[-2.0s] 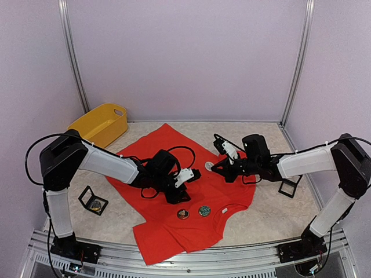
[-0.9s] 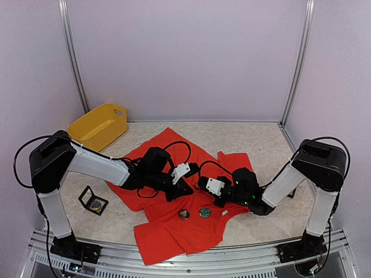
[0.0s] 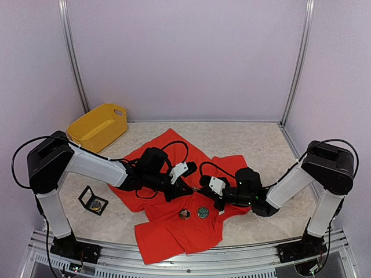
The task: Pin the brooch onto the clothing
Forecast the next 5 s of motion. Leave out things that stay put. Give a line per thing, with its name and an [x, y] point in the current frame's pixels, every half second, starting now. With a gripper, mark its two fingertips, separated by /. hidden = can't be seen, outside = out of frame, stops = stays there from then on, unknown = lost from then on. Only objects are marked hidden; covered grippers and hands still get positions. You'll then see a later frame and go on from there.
round teal brooch: [203, 213] [203, 213] [202, 213] [202, 213] [202, 213] [200, 214] [198, 214] [198, 214] [197, 213] stops
robot's left gripper: [191, 192]/[192, 192] [189, 181]/[191, 187] [189, 184]/[190, 190] [190, 188]/[190, 191] stops
robot's right gripper: [198, 191]/[198, 191] [198, 192]/[198, 192] [197, 192]/[197, 192] [197, 193]/[197, 193] [199, 190]/[199, 189] [206, 197]/[208, 191] [207, 203]/[208, 199] [200, 204]/[202, 193] [198, 195]/[198, 195] [195, 192]/[195, 192] [193, 195]/[194, 192]

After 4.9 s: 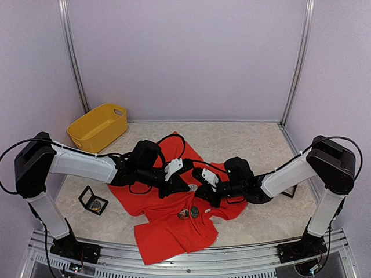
robot's left gripper: [189, 189]/[189, 189] [190, 191]/[191, 191] [190, 192]/[190, 192] [188, 189]/[189, 192] [184, 186]/[187, 194] [187, 196]/[188, 198] [191, 197]/[191, 197] [190, 199]/[190, 199] [181, 188]/[185, 197] [186, 193]/[187, 196] [187, 195]/[187, 195]
robot's right gripper: [193, 194]/[193, 193] [199, 190]/[201, 183] [197, 191]/[198, 187] [194, 191]/[194, 191] stops

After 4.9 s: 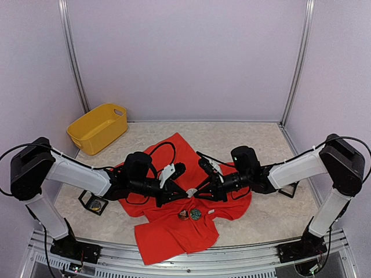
red T-shirt: [180, 195] [180, 195] [180, 195] [180, 195] [180, 195] [180, 195] [180, 195] [178, 194] [178, 194] [180, 190] [180, 186]
round yellow floral brooch: [192, 193] [192, 193] [192, 193] [191, 192] [190, 191] [190, 190] [191, 190] [190, 206] [190, 207] [194, 195] [196, 189]
round teal brooch: [195, 214] [195, 214] [195, 214] [195, 214] [195, 214] [195, 214] [195, 214] [196, 214] [196, 214] [205, 210] [209, 207]
robot's left gripper: [187, 195]/[187, 195] [187, 196]/[187, 196] [187, 196]/[187, 196] [187, 195]/[187, 196] [186, 195]/[186, 195] [186, 193]/[186, 194] [187, 193]/[187, 193] [186, 198]/[187, 209] [175, 182]/[180, 194] [141, 166]/[149, 167] [137, 157]/[147, 157]
robot's right gripper: [195, 196]/[195, 192] [196, 200]/[196, 192] [192, 198]/[192, 191] [190, 196]/[190, 192] [190, 194]/[190, 192] [190, 192]/[191, 191] [194, 192]/[195, 189] [209, 179]/[213, 176] [233, 173]/[233, 173] [242, 161]/[242, 161] [238, 151]/[239, 150]

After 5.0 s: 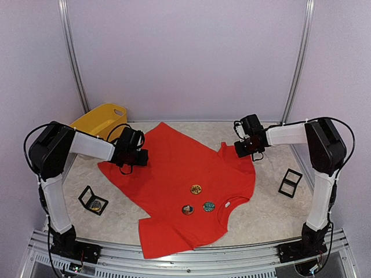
round blue and yellow brooch: [96, 206] [96, 206] [96, 206] [93, 207] hidden [103, 209] hidden hidden hidden hidden hidden
black hinged display case: [93, 201] [93, 201] [93, 201] [90, 203] [94, 203] [101, 204] [102, 204] [103, 204] [104, 203] stops
robot's left gripper: [138, 158]/[148, 158] [121, 165]/[135, 163] [92, 196]/[109, 185] [83, 200]/[101, 190] [91, 202]/[107, 195] [109, 201]/[127, 197] [97, 204]/[115, 197] [96, 207]/[113, 201] [99, 205]/[114, 200] [99, 203]/[118, 198] [103, 200]/[118, 198]
robot's right gripper: [239, 151]/[240, 151] [208, 156]/[213, 152] [198, 150]/[208, 144] [198, 155]/[207, 149] [199, 159]/[208, 152] [200, 160]/[208, 152] [199, 160]/[207, 153] [199, 162]/[207, 154] [199, 162]/[207, 155] [199, 165]/[207, 158] [199, 167]/[207, 160]

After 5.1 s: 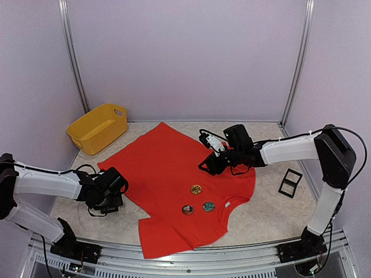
round blue and yellow brooch: hidden hidden hidden hidden [145, 174] [194, 131] [201, 133] [200, 133] [201, 136] [203, 141] [203, 142]
robot's left gripper: [104, 202]/[119, 199] [110, 202]/[119, 200] [113, 199]/[114, 199] [116, 194]/[116, 194] [157, 155]/[157, 155] [198, 121]/[198, 121] [204, 122]/[204, 122] [197, 119]/[204, 127] [183, 119]/[191, 129] [195, 145]/[198, 150] [192, 139]/[196, 145]
robot's right gripper: [199, 167]/[207, 160] [199, 167]/[206, 160] [198, 167]/[205, 160] [197, 167]/[203, 160] [197, 144]/[198, 133] [208, 141]/[203, 131] [205, 135]/[204, 133] [204, 135]/[204, 135] [207, 138]/[207, 138] [208, 142]/[208, 142] [207, 144]/[207, 144]

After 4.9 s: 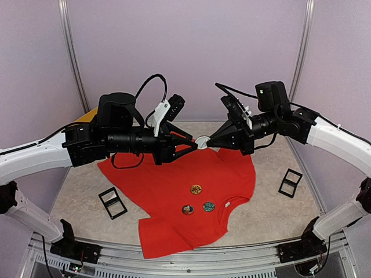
round blue and yellow brooch: [203, 142] [203, 142] [203, 143] [203, 146] [203, 137] [220, 175] [214, 168] [205, 169] [199, 171] [192, 180] [182, 189]
robot's left gripper: [192, 139]/[197, 147] [195, 141]/[197, 146] [199, 143]/[199, 143] [200, 145]/[200, 145] [169, 139]/[176, 140] [143, 186]/[150, 185] [186, 176]/[195, 182] [175, 192]/[185, 202] [179, 201]/[179, 201] [180, 196]/[180, 196] [180, 192]/[180, 192]
robot's right gripper: [207, 144]/[207, 144] [207, 144]/[207, 144] [207, 144]/[207, 144] [205, 147]/[205, 147] [206, 139]/[206, 139] [221, 176]/[221, 176] [221, 169]/[221, 169] [206, 171]/[206, 170] [201, 173]/[201, 173] [193, 182]/[193, 182] [186, 191]/[186, 191]

